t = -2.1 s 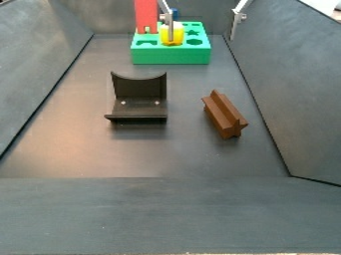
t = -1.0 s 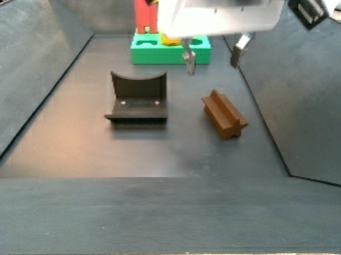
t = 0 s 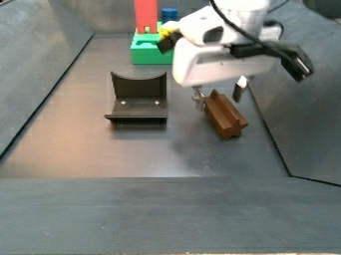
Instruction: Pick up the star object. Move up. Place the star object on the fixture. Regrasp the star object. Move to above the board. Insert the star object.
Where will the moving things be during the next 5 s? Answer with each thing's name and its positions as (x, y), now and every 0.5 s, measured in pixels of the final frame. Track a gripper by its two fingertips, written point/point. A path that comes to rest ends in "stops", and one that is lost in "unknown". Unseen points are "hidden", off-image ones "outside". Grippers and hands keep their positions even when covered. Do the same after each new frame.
brown star peg: (225, 114) (229, 115) (231, 116) (230, 113) (233, 100) (238, 82) (244, 57) (241, 32) (216, 24) (192, 15) (170, 23)
gripper: (201, 109)/(233, 102) (211, 110)/(225, 107) (213, 111)/(227, 107) (210, 109)/(225, 106) (214, 93)/(230, 90) (216, 77)/(232, 75) (221, 54)/(238, 52) (216, 29)/(235, 28) (196, 18)/(217, 19) (177, 12)/(197, 14) (161, 18)/(182, 19)

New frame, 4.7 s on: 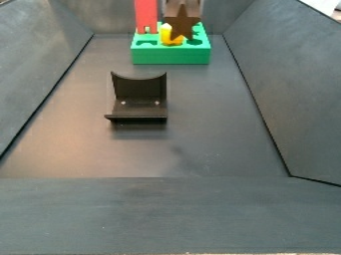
brown star peg: (182, 12) (163, 30) (148, 35) (142, 43) (138, 56) (138, 85) (137, 89) stops
gripper: (170, 12)/(191, 13) (153, 23)/(174, 24) (139, 24)/(159, 25) (126, 22)/(147, 23) (128, 47)/(148, 46) (128, 77)/(146, 76) (128, 78)/(145, 77) (115, 69)/(154, 69) (109, 38)/(153, 38) (108, 10)/(153, 8) (111, 8)/(155, 5)

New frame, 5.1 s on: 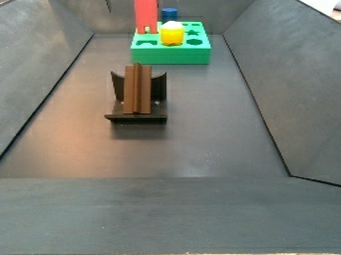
brown star peg: (137, 89) (137, 89) (137, 89) (137, 89) (137, 89) (137, 89) (137, 89) (137, 89) (138, 88) (137, 84) (132, 57)
gripper: (111, 8)/(155, 5) (112, 11)/(156, 6) (111, 11)/(157, 7) (111, 9)/(159, 6) (111, 7)/(159, 4) (114, 22)/(161, 18) (120, 55)/(162, 50) (122, 80)/(161, 77) (121, 87)/(159, 84) (130, 82)/(148, 81) (126, 58)/(145, 56)

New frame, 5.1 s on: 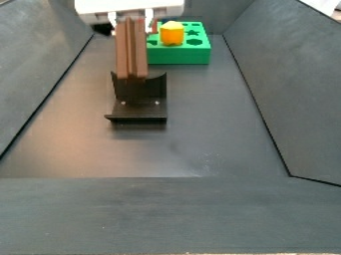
brown star peg: (131, 51) (129, 19) (139, 7) (145, 0) hidden hidden hidden hidden hidden (192, 0) (192, 1)
gripper: (125, 50)/(144, 49) (122, 16)/(143, 14) outside outside outside outside outside outside outside outside outside

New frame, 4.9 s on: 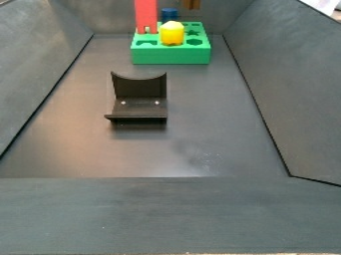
brown star peg: (192, 0) (194, 3) (194, 6) (194, 9) (194, 12) (194, 13) (193, 14) (192, 15) (193, 19) (193, 24) (194, 27)
gripper: outside outside outside/(202, 2) (192, 0)/(202, 2) (191, 5)/(202, 6) (190, 4)/(200, 6) (186, 4)/(197, 6) (188, 8)/(199, 10) (191, 9)/(201, 11) (192, 12)/(202, 14) (190, 20)/(199, 22)

